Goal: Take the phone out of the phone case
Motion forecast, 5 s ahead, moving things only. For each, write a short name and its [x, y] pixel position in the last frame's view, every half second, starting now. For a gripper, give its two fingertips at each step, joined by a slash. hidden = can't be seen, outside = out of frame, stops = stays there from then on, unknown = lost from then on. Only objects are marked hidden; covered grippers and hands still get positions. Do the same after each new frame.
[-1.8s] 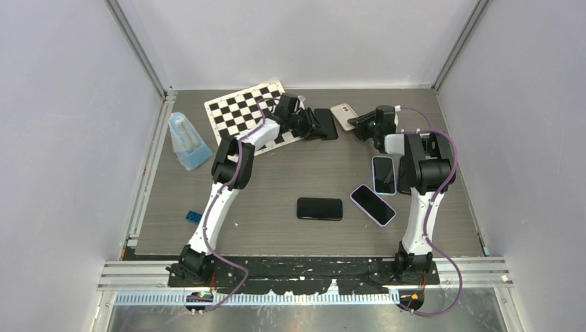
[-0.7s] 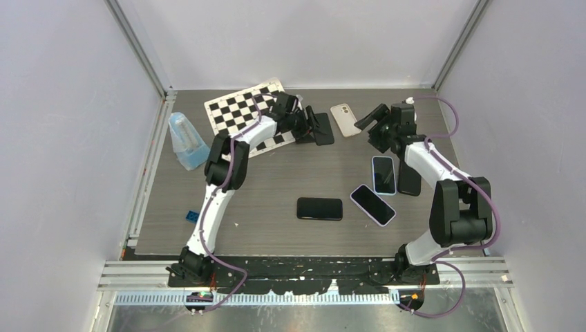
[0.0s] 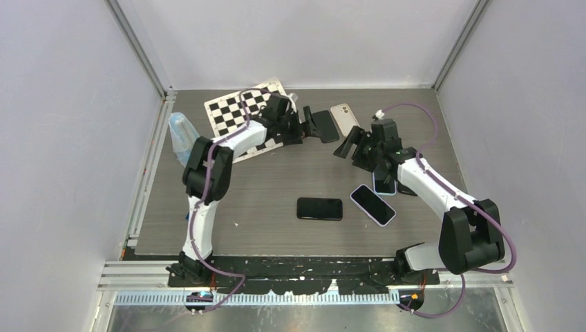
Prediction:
robot's left gripper: [303, 141]/[321, 135] [265, 140]/[289, 135] [258, 147]/[283, 142] [259, 150]/[284, 145] [255, 150]/[280, 145] [235, 148]/[262, 141] [228, 147]/[254, 138] [227, 147]/[253, 139] [225, 146]/[251, 137] [219, 147]/[246, 137] [219, 154]/[245, 144]
robot's right gripper: [336, 153]/[353, 163] [319, 185]/[339, 186] [333, 195]/[337, 195] [338, 200]/[341, 200] [328, 206]/[339, 206] [311, 221]/[328, 211] [315, 224]/[331, 207] [314, 224]/[330, 204] [314, 223]/[329, 206] [309, 215]/[326, 203] [304, 209]/[327, 200]

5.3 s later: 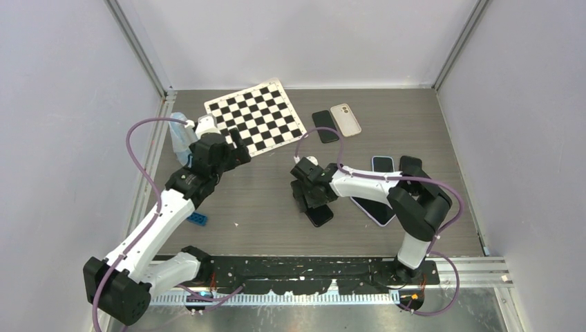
black phone with purple edge: [312, 204] [306, 197] [295, 187] [290, 184] [286, 173] [281, 147] [277, 130] [275, 127] [276, 130] [277, 134] [271, 139]
black phone case: [312, 204] [306, 197] [295, 187] [290, 184] [286, 173] [281, 147] [277, 130] [275, 127] [276, 130] [277, 134] [271, 139]
robot's left gripper: [219, 157]/[246, 148] [235, 180]/[259, 173] [265, 185]/[282, 176] [280, 178]/[285, 174] [282, 170]/[283, 169] [275, 134]/[276, 133] [269, 118]/[270, 117] [267, 118]/[267, 117] [267, 122]/[267, 120] [269, 128]/[269, 126] [263, 131]/[263, 129]
robot's right gripper: [305, 208]/[324, 202] [301, 200]/[321, 194] [285, 190]/[304, 185] [279, 187]/[297, 183] [286, 176]/[306, 174] [288, 172]/[300, 170] [278, 162]/[282, 161] [281, 158]/[282, 156] [281, 157]/[281, 157] [284, 159]/[285, 158] [292, 164]/[301, 159]

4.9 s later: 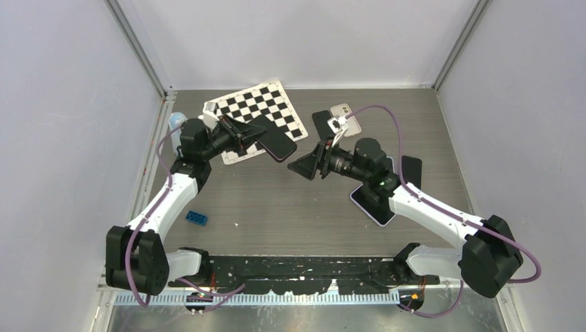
black phone with purple edge: [272, 138] [267, 151] [266, 160] [266, 162] [266, 160] [266, 160] [267, 161] [266, 157] [266, 160] [264, 160] [261, 155]
black phone case: [272, 138] [267, 151] [266, 160] [266, 162] [266, 160] [266, 160] [267, 161] [266, 157] [266, 160] [264, 160] [261, 155]
robot's left gripper: [265, 130]/[265, 128] [264, 140]/[265, 139] [266, 148]/[266, 149] [266, 150]/[266, 150] [266, 147]/[267, 147] [270, 148]/[271, 148] [270, 147]/[271, 147] [269, 142]/[270, 141] [268, 146]/[269, 145] [268, 145]/[268, 144] [264, 140]/[264, 139]
robot's right gripper: [290, 164]/[298, 159] [298, 166]/[303, 162] [283, 184]/[284, 182] [285, 190]/[288, 184] [280, 187]/[281, 186] [282, 194]/[282, 193] [281, 192]/[281, 192] [281, 184]/[281, 184] [287, 179]/[287, 178] [281, 182]/[283, 174] [278, 183]/[280, 174]

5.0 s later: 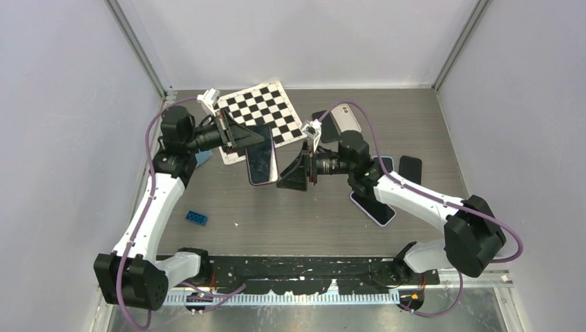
black phone with purple edge: [261, 154] [260, 144] [258, 136] [258, 130] [260, 133] [261, 133] [261, 134] [261, 135] [262, 137] [267, 143] [273, 140]
black phone case: [261, 154] [260, 144] [258, 137] [258, 133] [260, 135] [261, 135] [261, 136] [261, 136] [262, 137] [267, 144] [273, 140]
robot's left gripper: [262, 138]/[263, 137] [258, 130]/[258, 128] [254, 123]/[254, 121] [251, 117]/[251, 115] [253, 121]/[253, 119] [253, 123]/[253, 121] [254, 123]/[253, 121] [254, 124]/[254, 121] [255, 124]/[255, 122] [267, 131]/[267, 129] [270, 132]/[272, 128]
robot's right gripper: [277, 185]/[280, 175] [272, 172]/[276, 166] [272, 158]/[276, 156] [270, 153]/[273, 155] [281, 158]/[286, 156] [283, 148]/[285, 145] [279, 149]/[283, 150] [280, 145]/[282, 147] [280, 144]/[281, 146] [271, 145]/[272, 148] [272, 147]/[272, 147]

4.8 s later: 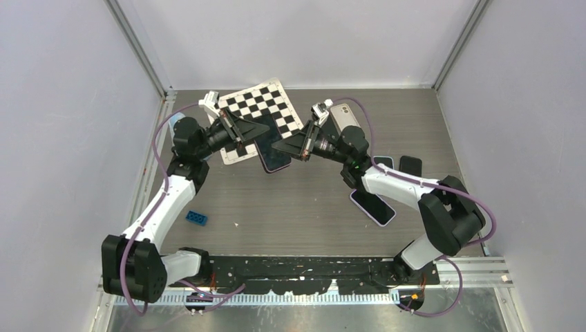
black phone with purple edge: [271, 143] [278, 133] [288, 122] [289, 120] [289, 119] [287, 122] [283, 129] [281, 144] [282, 167] [272, 183] [260, 181]
black phone case: [271, 143] [278, 134] [288, 123] [289, 121] [289, 120] [287, 124] [283, 130] [276, 145] [256, 176] [242, 192] [238, 196]
robot's left gripper: [269, 129]/[269, 128] [265, 136]/[271, 131] [271, 141]/[275, 139] [273, 141]/[276, 140] [277, 140]/[279, 139] [279, 141]/[281, 139] [281, 143]/[282, 141] [272, 155]/[273, 154] [251, 193]/[252, 192] [237, 200]/[242, 198] [215, 197]/[235, 184]
robot's right gripper: [272, 147]/[272, 147] [282, 137]/[282, 137] [291, 125]/[291, 126] [291, 124]/[291, 124] [292, 123]/[292, 124] [291, 124]/[291, 124] [286, 131]/[286, 132] [285, 151]/[285, 152] [291, 173]/[291, 173] [274, 185]/[274, 186] [262, 182]/[262, 182]

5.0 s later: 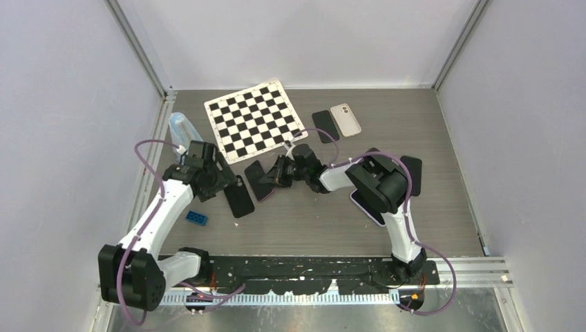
black phone with purple edge: [259, 181] [245, 188] [243, 192] stops
black phone case: [238, 196] [227, 202] [223, 205] stops
phone in lavender case: [373, 205] hidden hidden hidden hidden [373, 205] [372, 205] [372, 205] [356, 200] [346, 197] [340, 195]
robot's left gripper: [215, 194]/[234, 181] [215, 187]/[234, 175] [214, 186]/[232, 173] [205, 184]/[223, 168] [208, 181]/[226, 166] [214, 171]/[234, 159] stops
robot's right gripper: [260, 183]/[261, 183] [246, 191]/[247, 191] [241, 193]/[250, 194] [247, 199]/[258, 198] [266, 195]/[279, 193] [352, 170]/[368, 176] [392, 182]/[406, 197] [390, 198]/[400, 214] [379, 192]/[386, 206] [346, 188]/[361, 204] [336, 190]/[357, 195]

